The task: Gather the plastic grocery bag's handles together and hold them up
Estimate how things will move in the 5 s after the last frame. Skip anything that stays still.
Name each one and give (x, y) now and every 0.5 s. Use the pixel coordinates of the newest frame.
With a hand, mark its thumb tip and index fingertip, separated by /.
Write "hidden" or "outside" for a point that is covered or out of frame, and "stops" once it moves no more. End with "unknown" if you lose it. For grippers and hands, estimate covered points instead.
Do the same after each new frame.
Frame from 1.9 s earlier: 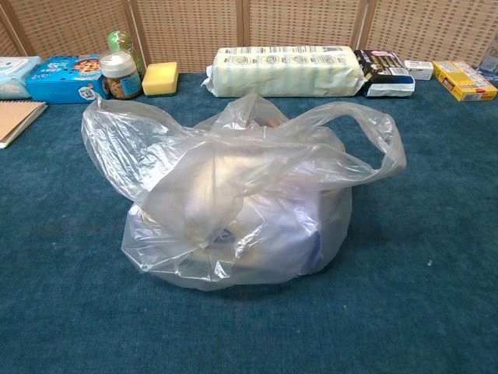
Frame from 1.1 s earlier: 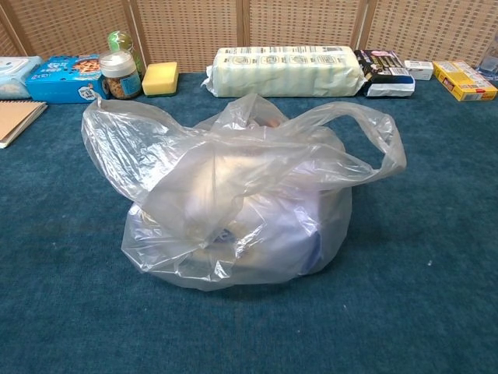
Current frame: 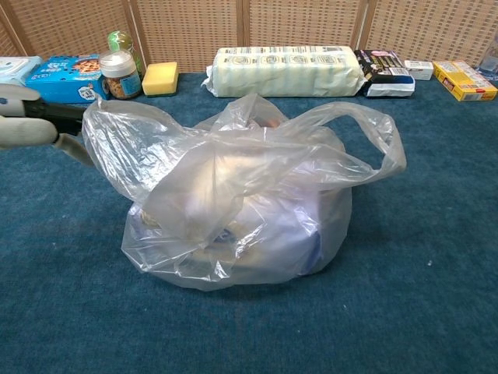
translucent plastic grocery bag: (240, 195) (242, 189) (243, 184) (240, 180) (237, 178) (239, 179) (233, 168) (231, 154) (240, 149) (244, 152) (247, 153)
left robot hand: (54, 132)/(118, 134) (136, 69)/(187, 92) (175, 0)/(247, 54) (119, 0)/(230, 22) (104, 0)/(209, 41) (138, 0)/(245, 13) (117, 0)/(220, 1) outside outside outside outside
right robot hand: outside outside outside outside outside outside outside outside outside (487, 119)/(467, 61) (431, 129)/(408, 72)

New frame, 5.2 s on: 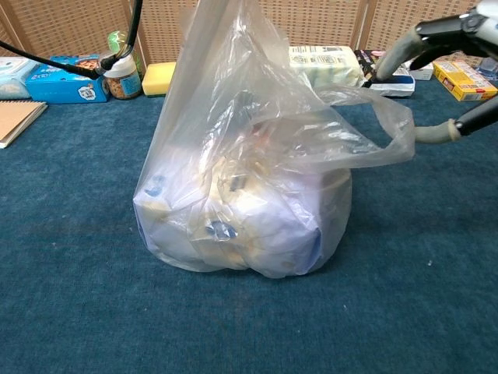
right robot hand: (405, 133)/(380, 77) (386, 119)/(396, 88) (375, 85)/(373, 49) (350, 80)/(341, 49) (348, 67)/(334, 59) (365, 49)/(341, 46) (378, 68)/(361, 40) (430, 85)/(414, 32) (381, 121)/(358, 62) (340, 111)/(324, 55) (319, 105)/(306, 62)

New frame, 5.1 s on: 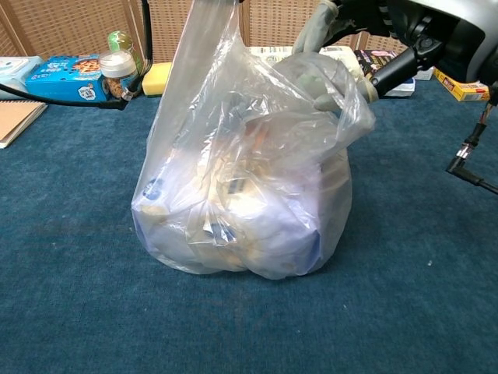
translucent plastic grocery bag: (244, 152) (244, 149) (246, 142) (250, 136) (254, 132) (256, 131) (257, 131) (261, 130) (265, 130) (270, 132) (275, 133)
right robot hand: (316, 104)/(303, 64) (302, 84)/(282, 28) (300, 4)/(292, 0) outside outside outside outside outside outside outside outside

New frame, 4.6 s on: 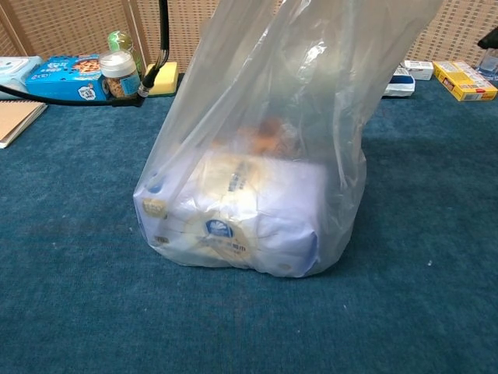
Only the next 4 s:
translucent plastic grocery bag: (271, 132) (276, 133) (280, 133) (278, 132) (274, 130) (267, 127) (259, 121) (256, 103) (300, 27)

